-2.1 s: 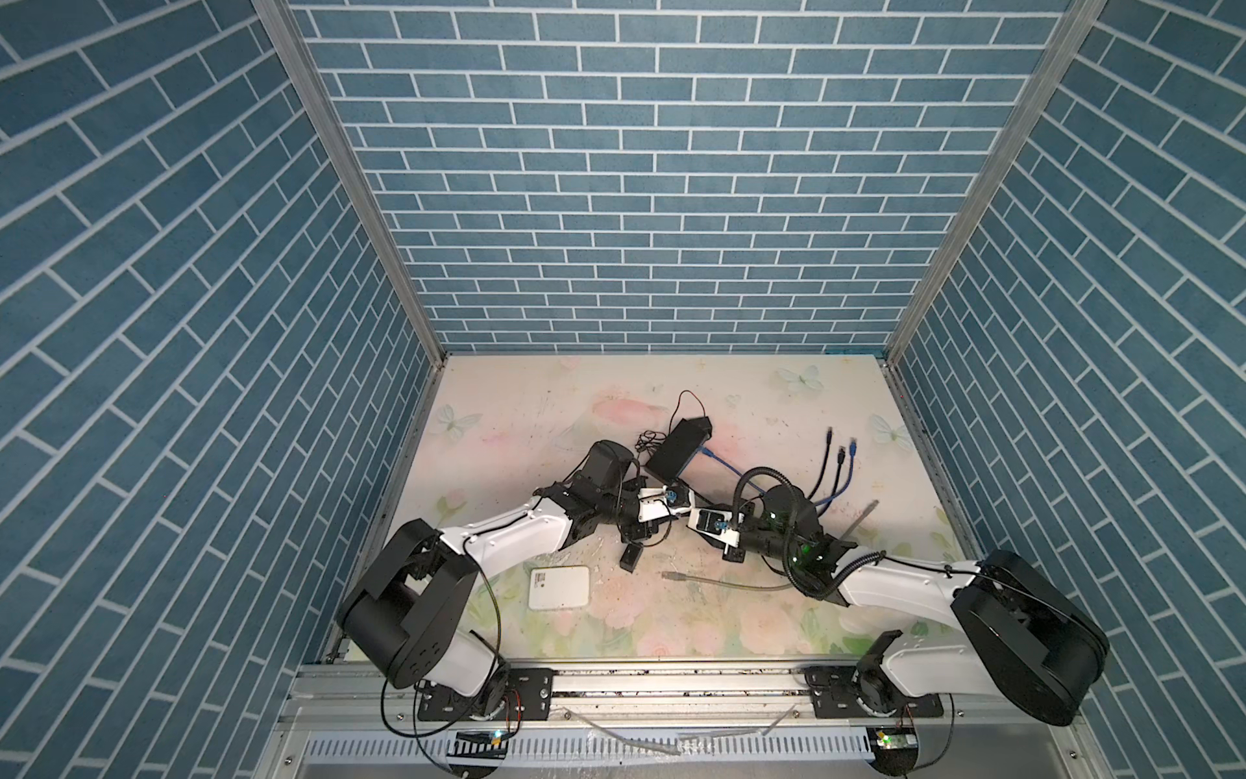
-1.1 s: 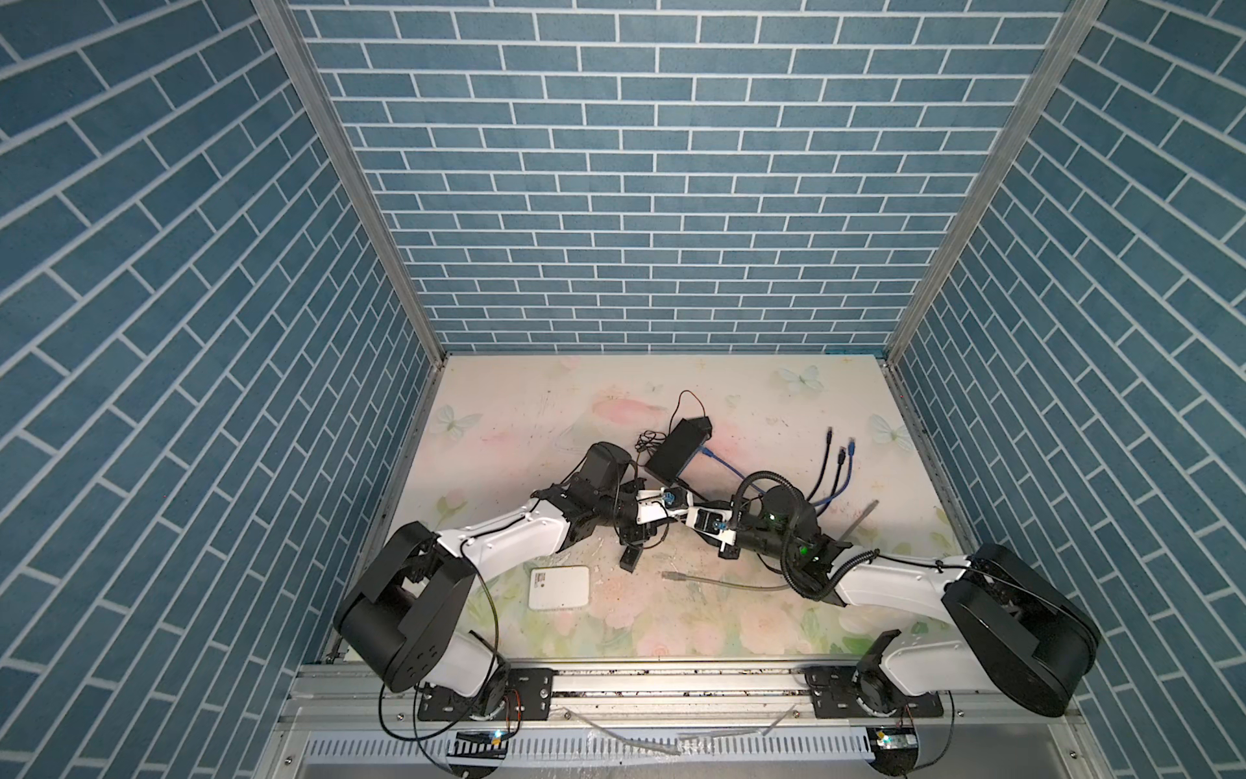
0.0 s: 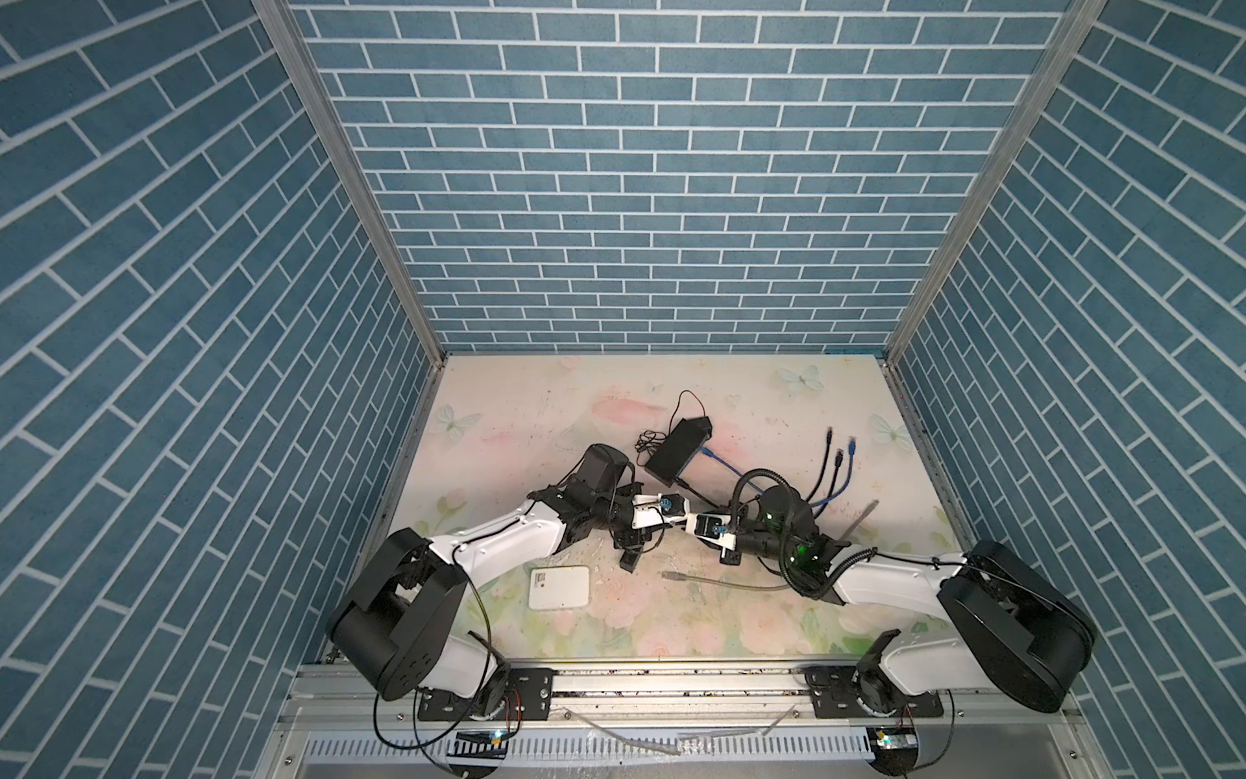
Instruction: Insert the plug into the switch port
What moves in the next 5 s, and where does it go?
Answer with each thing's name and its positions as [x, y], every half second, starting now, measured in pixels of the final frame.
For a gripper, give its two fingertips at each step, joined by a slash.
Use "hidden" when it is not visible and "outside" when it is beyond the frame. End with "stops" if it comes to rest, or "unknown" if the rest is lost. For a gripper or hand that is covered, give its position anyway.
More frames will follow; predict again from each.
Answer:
robot's left gripper: [671, 520]/[671, 526] [669, 519]/[670, 526] [669, 477]/[676, 500] [656, 438]/[671, 450] [657, 429]/[674, 435] [666, 436]/[681, 440] [670, 454]/[687, 460] [670, 461]/[686, 469] stops
robot's right gripper: [683, 528]/[685, 518] [683, 524]/[684, 521] [693, 515]/[694, 512] [719, 492]/[720, 490] [715, 482]/[716, 480] [713, 479]/[715, 478] [716, 483]/[718, 481] [716, 485]/[718, 483] [715, 494]/[716, 492] stops

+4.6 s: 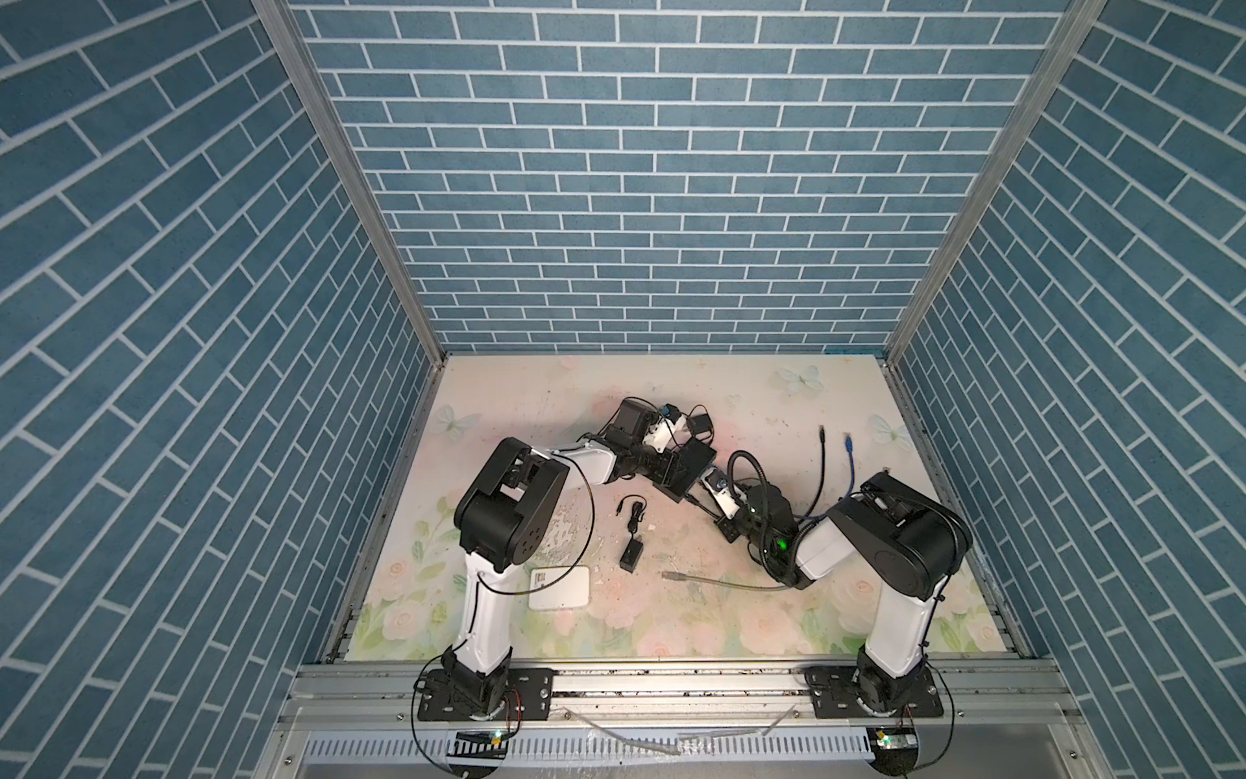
robot's left gripper: [672, 462]/[688, 470] [672, 462]/[688, 471] [675, 457]/[689, 467] [677, 455]/[690, 465] [678, 450]/[697, 458] [668, 435]/[703, 449] [615, 444]/[659, 454] [588, 480]/[627, 495] [596, 496]/[631, 508] [599, 504]/[625, 513] [610, 506]/[620, 510]
robot's right gripper: [712, 494]/[714, 492] [705, 494]/[707, 493] [703, 491]/[705, 489] [701, 488]/[703, 487] [709, 486]/[711, 485] [713, 480]/[719, 477] [713, 479]/[731, 472] [703, 473]/[712, 466] [701, 468]/[708, 463] [702, 467]/[708, 463] [697, 472]/[701, 470]

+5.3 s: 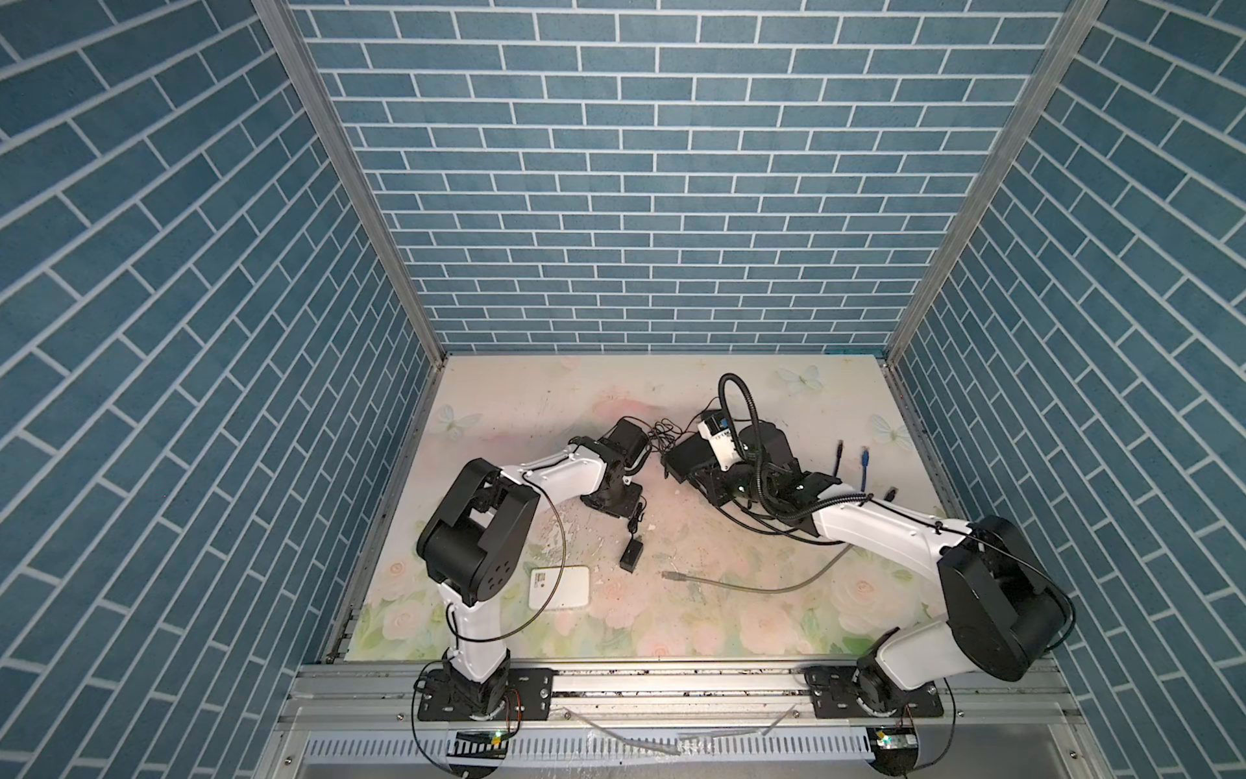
black power adapter with short cord: [631, 553] [632, 548] [639, 525] [642, 513] [642, 524] [643, 522] [644, 518] [645, 515] stops
robot's left gripper: [617, 507]/[620, 508] [628, 484]/[631, 485] [636, 446]/[639, 446] [626, 452]/[629, 452] [622, 464]/[626, 464] [625, 463]/[628, 463] [632, 465]/[635, 465] [618, 464]/[642, 468] [574, 468]/[623, 474] [555, 514]/[606, 513] [531, 567]/[584, 558]
robot's right gripper: [692, 472]/[695, 470] [682, 481]/[684, 480] [667, 468]/[670, 467] [650, 453]/[652, 453] [630, 457]/[634, 457] [628, 453]/[634, 454] [625, 450]/[630, 450] [628, 451]/[628, 451] [634, 446]/[635, 446] [643, 448]/[644, 447] [645, 455]/[646, 455]

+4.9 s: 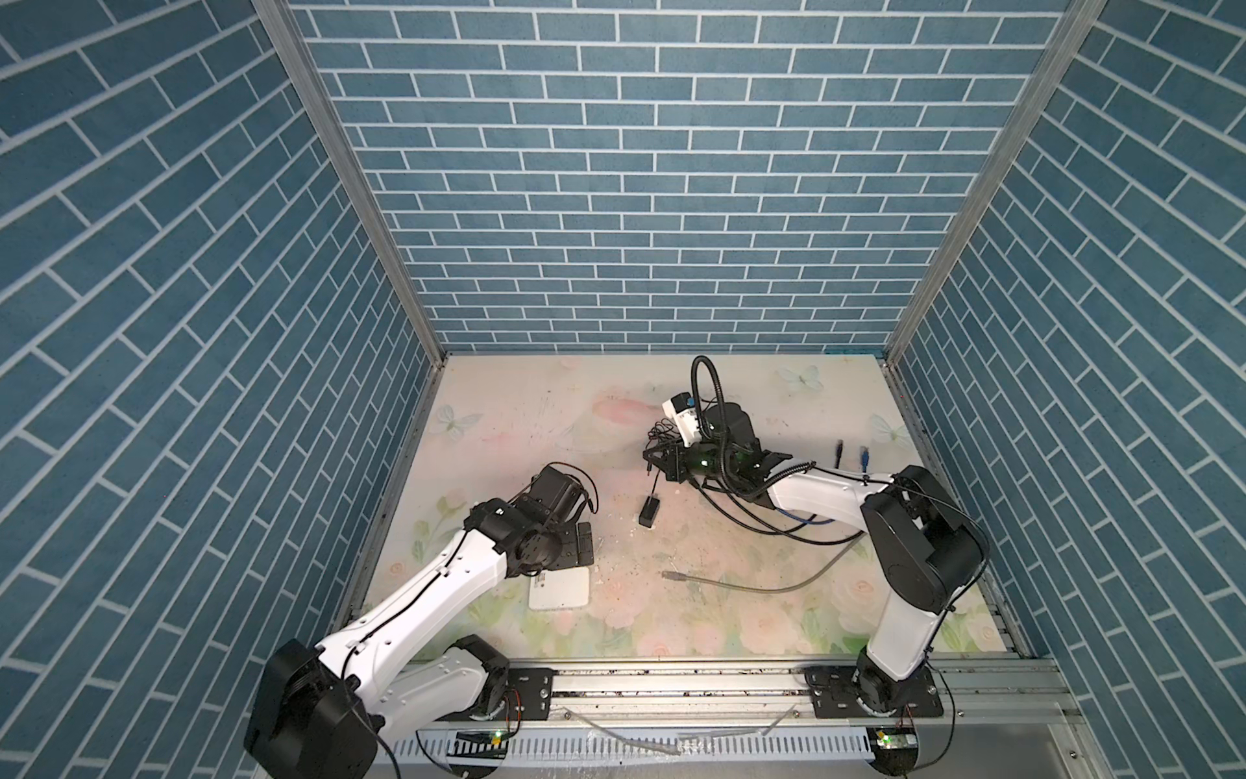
white network switch: [559, 586] [559, 586] hidden hidden [569, 560] [570, 559] [570, 559] [569, 559] [583, 545] [609, 515] [634, 489]
robot's left gripper: [532, 558]/[586, 550] [522, 585]/[577, 577] [533, 621]/[585, 603] [542, 613]/[592, 592] [547, 566]/[597, 552] [557, 541]/[606, 536] [544, 544]/[594, 548] [546, 556]/[595, 565] [558, 560]/[594, 567] [581, 529]/[615, 537] [622, 495]/[649, 516]

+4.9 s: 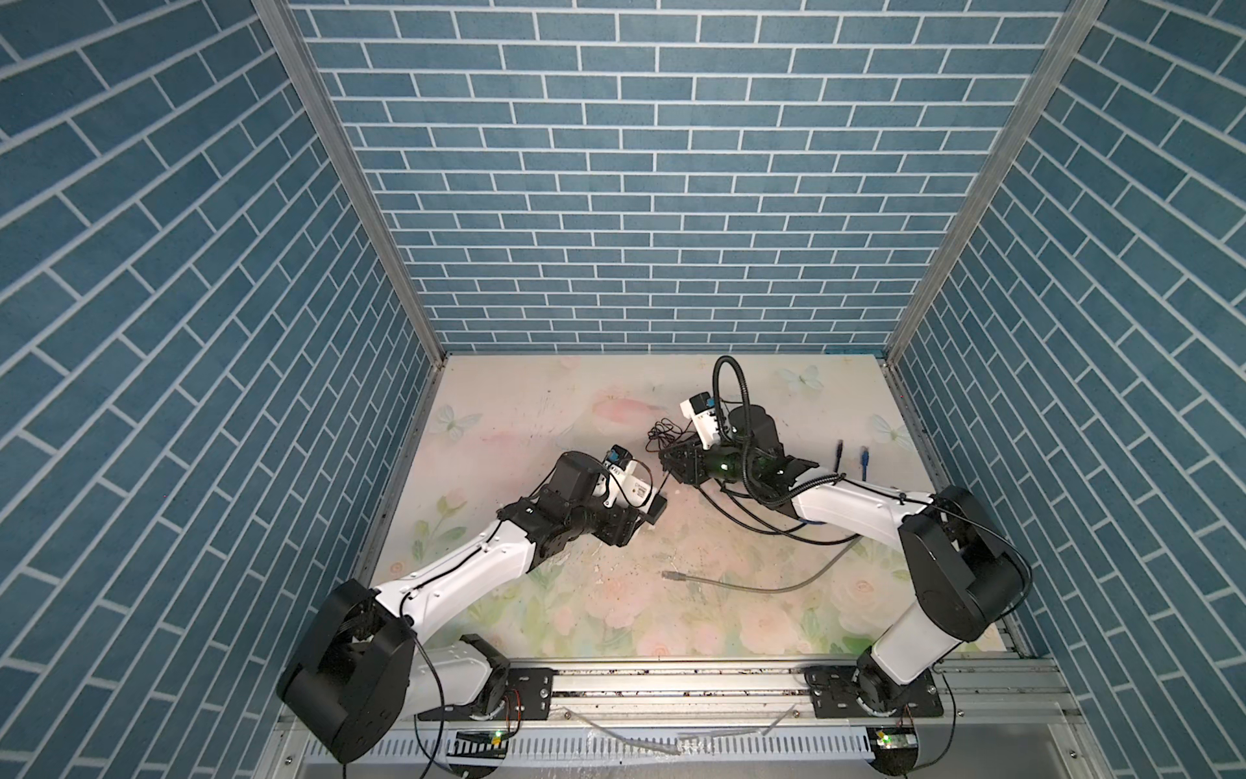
white network switch: [631, 491] [645, 483] [652, 478] [654, 475] [654, 472] [653, 471] [652, 469] [649, 462] [651, 458] stops
black power adapter with short cord: [656, 506] [674, 500] [696, 492] [691, 495] [687, 497] [684, 497] [681, 497] [678, 487] stops
robot's left gripper: [616, 500]/[645, 517] [630, 481]/[654, 510] [638, 471]/[661, 501] [640, 463]/[663, 494] [642, 467]/[665, 497] [642, 468]/[666, 497] [640, 465]/[666, 492] [636, 458]/[662, 484] [638, 453]/[665, 477] [640, 442]/[668, 467] [640, 438]/[667, 462]
robot's right gripper: [661, 454]/[661, 454] [670, 450]/[670, 449] [675, 434]/[675, 433] [668, 441]/[669, 441] [666, 444]/[667, 443] [666, 444]/[666, 444] [662, 445]/[663, 444] [656, 438]/[656, 438] [659, 437]/[660, 436] [660, 430]/[660, 429] [654, 427]/[655, 427]

